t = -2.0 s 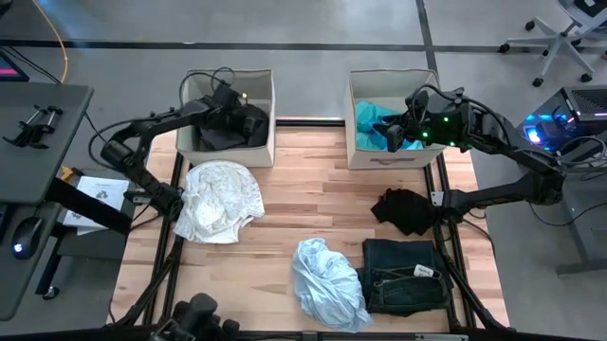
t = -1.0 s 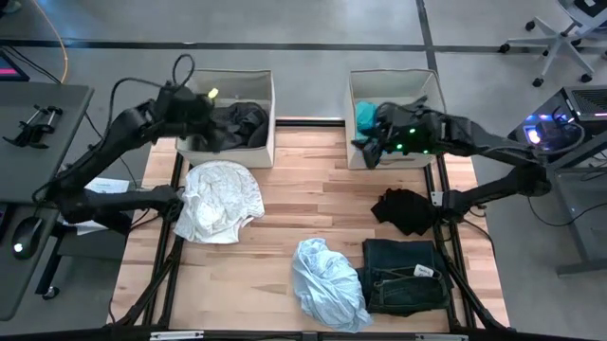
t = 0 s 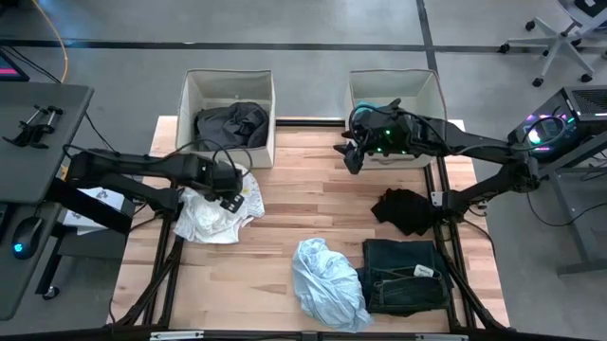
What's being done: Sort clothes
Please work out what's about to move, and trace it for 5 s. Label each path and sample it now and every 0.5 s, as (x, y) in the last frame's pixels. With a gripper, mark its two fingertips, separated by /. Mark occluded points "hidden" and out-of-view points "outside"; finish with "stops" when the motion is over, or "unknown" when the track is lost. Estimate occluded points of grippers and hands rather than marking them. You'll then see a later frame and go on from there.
white garment: (219, 202) (218, 204) (251, 216) (280, 201) (274, 197) (282, 185) (377, 118) (477, 59) (420, 71) (387, 114) (387, 117)
robot's left gripper: (217, 193)/(229, 200) (214, 201)/(227, 207) (255, 209)/(255, 209) (281, 182)/(281, 182) (294, 173)/(294, 173) (294, 162)/(295, 165) (274, 142)/(279, 153) (278, 144)/(283, 155) stops
robot's right gripper: (334, 147)/(341, 136) (333, 149)/(339, 138) (339, 158)/(344, 148) (318, 175)/(323, 160) (293, 197)/(293, 182) (301, 174)/(302, 173) (400, 84)/(400, 84) outside outside (404, 112)/(404, 112) (390, 141)/(392, 140)

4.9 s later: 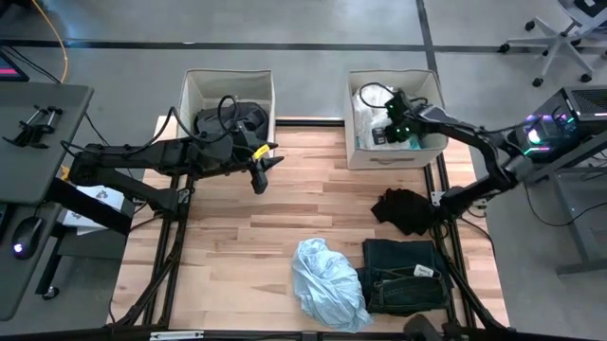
small black garment: (404, 210) (404, 210) (404, 210) (404, 210) (404, 210) (403, 211) (402, 212) (401, 213) (385, 210) (319, 167) (327, 164)
robot's left gripper: (278, 146)/(283, 157) (278, 148)/(283, 158) (278, 149)/(284, 158) (279, 151)/(284, 160) (278, 152)/(283, 162) (276, 164)/(279, 175) (272, 188)/(272, 200) (266, 197)/(266, 209) (285, 174)/(287, 186) (294, 155)/(296, 169) (319, 147)/(323, 170)
robot's right gripper: (388, 140)/(389, 140) (401, 112)/(412, 107) (372, 119)/(382, 117) (377, 123)/(387, 122) (387, 111)/(398, 107) (360, 204)/(368, 196) (393, 209)/(406, 204) (396, 212)/(400, 211) (387, 202)/(388, 202) (328, 165)/(328, 165) (319, 163)/(319, 163)

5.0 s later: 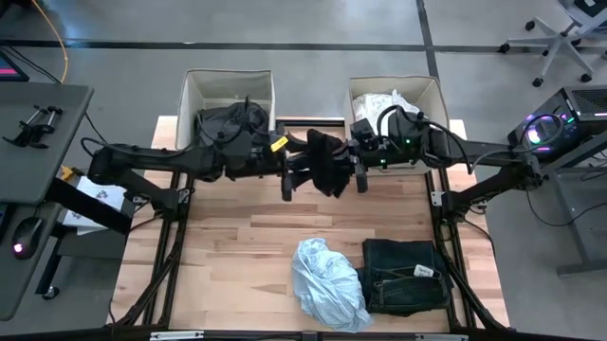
small black garment: (327, 164) (309, 152) (258, 116) (233, 115) (230, 121) (230, 120) (230, 120) (230, 116) stops
robot's left gripper: (319, 147)/(323, 170) (326, 163)/(326, 167) (253, 101)/(253, 101) (228, 125)/(228, 126) (213, 107)/(224, 112) (227, 116)/(235, 119) (227, 101)/(233, 103) (223, 91)/(231, 95) (240, 116)/(245, 122) (254, 130)/(258, 137) (259, 150)/(261, 158)
robot's right gripper: (319, 163)/(319, 163) (320, 160)/(320, 156) (334, 139)/(336, 130) (334, 139)/(336, 131) (334, 145)/(337, 137) (334, 145)/(337, 137) (335, 155)/(339, 147) (349, 221)/(353, 211) (385, 253)/(391, 237) (344, 278)/(342, 255) (329, 283)/(329, 267)

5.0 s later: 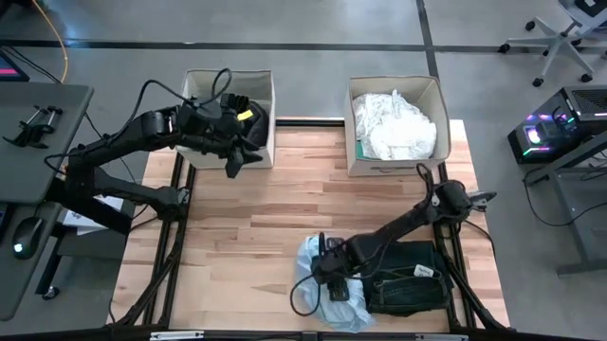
light blue shirt: (332, 284) (335, 231) (367, 135) (403, 95) (391, 122) (391, 124) (391, 125) (391, 127) (391, 143) stops
beige fabric bin: (397, 126) (397, 126) (397, 126) (397, 126) (397, 126) (397, 126) (397, 126) (397, 126) (396, 146) (397, 151) (398, 145)
robot's left gripper: (259, 150)/(261, 158) (260, 153)/(262, 162) (269, 142)/(270, 152) (270, 130)/(273, 140) stops
robot's right gripper: (329, 283)/(329, 267) (333, 230)/(333, 229) (383, 91)/(383, 91) (424, 46)/(425, 46) (387, 113)/(387, 113) (386, 143)/(388, 143) (398, 126)/(408, 122) (386, 167)/(388, 157) (381, 180)/(382, 179) (386, 172)/(386, 172) (385, 178)/(390, 168)

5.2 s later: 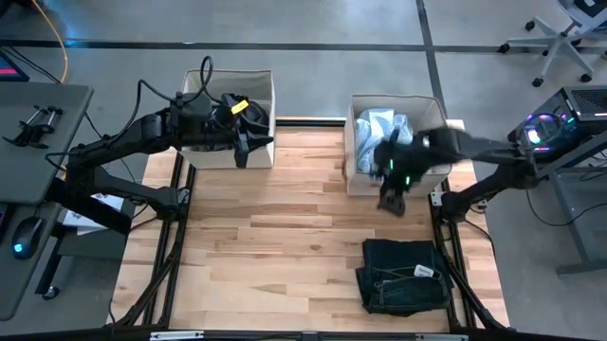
folded dark jeans: (404, 277) (404, 277) (404, 277) (368, 257) (331, 237) (295, 217) (287, 219) (290, 214) (292, 212) (288, 205) (288, 204)
robot's left gripper: (269, 130)/(273, 139) (271, 135)/(273, 145) (270, 137)/(273, 147) (279, 138)/(282, 147) (265, 127)/(267, 136) (237, 134)/(238, 145) (233, 184)/(233, 192) (257, 203)/(254, 213) (241, 207)/(243, 222) (250, 200)/(253, 220) (256, 192)/(261, 211)
robot's right gripper: (378, 206)/(381, 193) (399, 290)/(399, 272) (394, 289)/(392, 267) (380, 286)/(379, 281) (351, 258)/(351, 256) (291, 213)/(291, 211) (278, 217)/(278, 215) (283, 212)/(283, 210) (284, 206)/(284, 204) (281, 198)/(281, 196) (279, 198)/(279, 196)

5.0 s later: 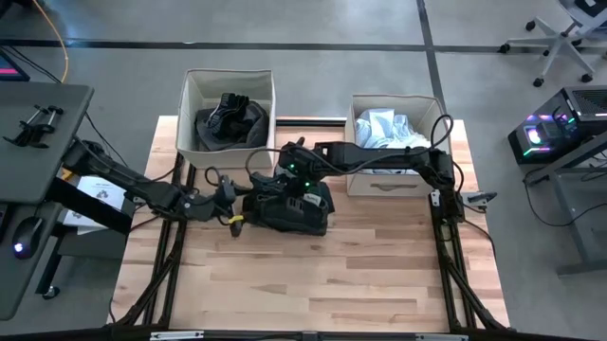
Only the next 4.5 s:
folded dark jeans: (288, 204) (284, 204) (276, 195) (243, 141) (212, 93) (230, 108) (232, 97) (232, 109) (230, 113) (230, 116)
robot's left gripper: (256, 192)/(261, 211) (269, 203)/(271, 215) (264, 210)/(264, 210) (231, 146)/(231, 146) (193, 85)/(193, 85) (217, 110)/(217, 110) (218, 75)/(218, 75) (212, 97)/(213, 97) (190, 81)/(202, 83) (220, 96)/(224, 97)
robot's right gripper: (279, 198)/(279, 196) (277, 198)/(277, 196) (275, 201)/(277, 194) (299, 153)/(306, 139) (336, 136)/(345, 121) (337, 143)/(345, 128) (335, 143)/(343, 128) stops

